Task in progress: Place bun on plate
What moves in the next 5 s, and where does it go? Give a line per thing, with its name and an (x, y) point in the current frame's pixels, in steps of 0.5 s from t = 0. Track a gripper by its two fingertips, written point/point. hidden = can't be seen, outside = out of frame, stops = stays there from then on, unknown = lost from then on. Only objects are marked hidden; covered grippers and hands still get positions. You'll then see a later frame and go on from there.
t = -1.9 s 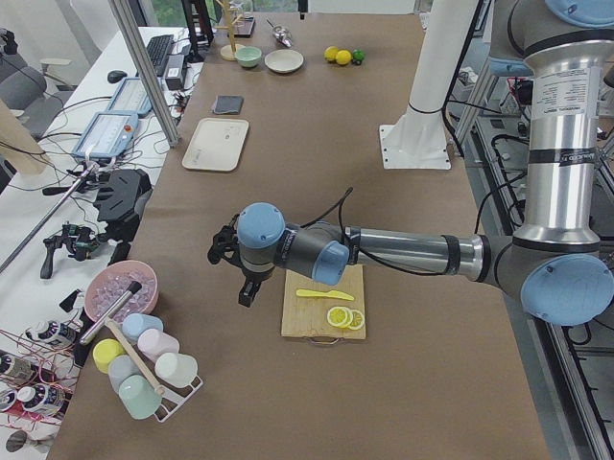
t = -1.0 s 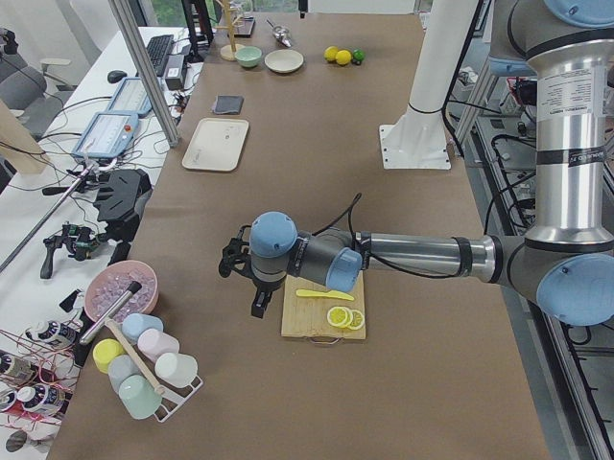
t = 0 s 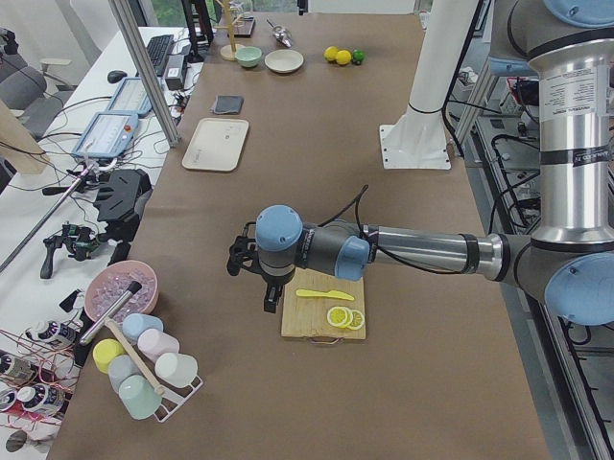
round cream plate: (284, 60) (284, 60) (284, 60) (284, 60) (284, 60) (284, 60) (284, 60) (284, 60) (285, 62) (288, 83) (291, 105)
left gripper: (270, 312)/(272, 309) (271, 310)/(273, 306) (272, 308)/(274, 304) (272, 308)/(274, 304) (271, 307)/(273, 304) (269, 307)/(271, 303) (268, 307)/(270, 303) (268, 307)/(270, 303) (269, 306)/(270, 302) (267, 300)/(269, 296) (265, 294)/(267, 290)
right gripper: (299, 15)/(302, 15) (300, 16)/(303, 16) (300, 16)/(303, 16) (298, 23)/(301, 23) (295, 33)/(298, 33) (293, 43)/(295, 43) (290, 53)/(293, 53) (291, 54)/(294, 54) (293, 56)/(296, 56) (294, 75)/(297, 74) (296, 94)/(299, 93)

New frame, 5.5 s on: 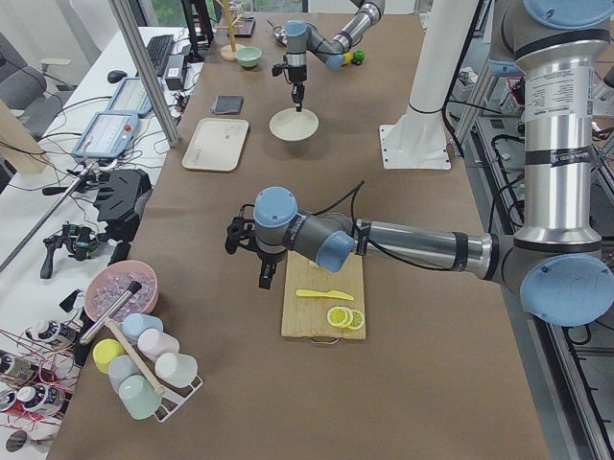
round cream plate: (294, 125) (301, 135) (309, 145) stops
small pale bun: hidden hidden (320, 260) (319, 260) (318, 257) (316, 249) (312, 206) (308, 164) (310, 148) (315, 148) (317, 149)
left gripper: (264, 288)/(266, 285) (284, 279)/(285, 275) (303, 270)/(303, 264) (316, 271)/(316, 261) (323, 269)/(322, 258) (323, 258)/(322, 249) (317, 213)/(319, 206) (312, 169)/(316, 164) (313, 152)/(317, 148) (317, 152)/(322, 148) (310, 155)/(314, 151)
right gripper: (297, 111)/(300, 110) (304, 119)/(307, 119) (311, 128)/(313, 127) (307, 125)/(310, 124) (303, 120)/(306, 119) (301, 114)/(304, 113) (292, 92)/(297, 91) (284, 71)/(289, 69) (283, 61)/(287, 59) (285, 58)/(289, 56) (285, 55)/(289, 53)

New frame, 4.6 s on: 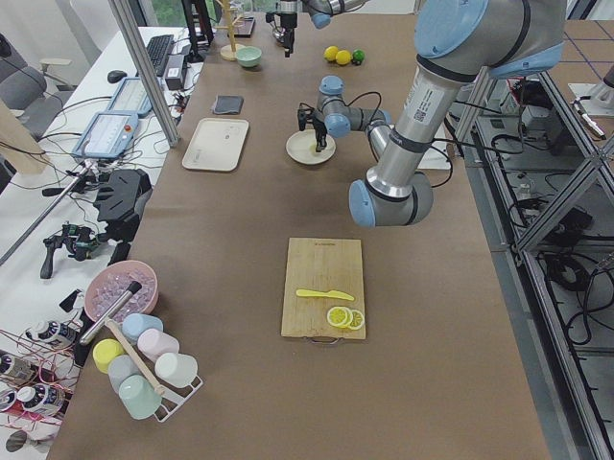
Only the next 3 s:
left gripper: (319, 152)/(323, 148) (306, 156)/(310, 152) (294, 160)/(298, 156) (273, 202)/(278, 199) (243, 276)/(252, 274) (237, 314)/(246, 312) (246, 330)/(253, 326)
right gripper: (286, 57)/(290, 56) (285, 54)/(289, 52) (284, 50)/(288, 49) (286, 41)/(290, 40) (290, 26)/(293, 25) (292, 20)/(295, 19) (293, 19)/(296, 18)

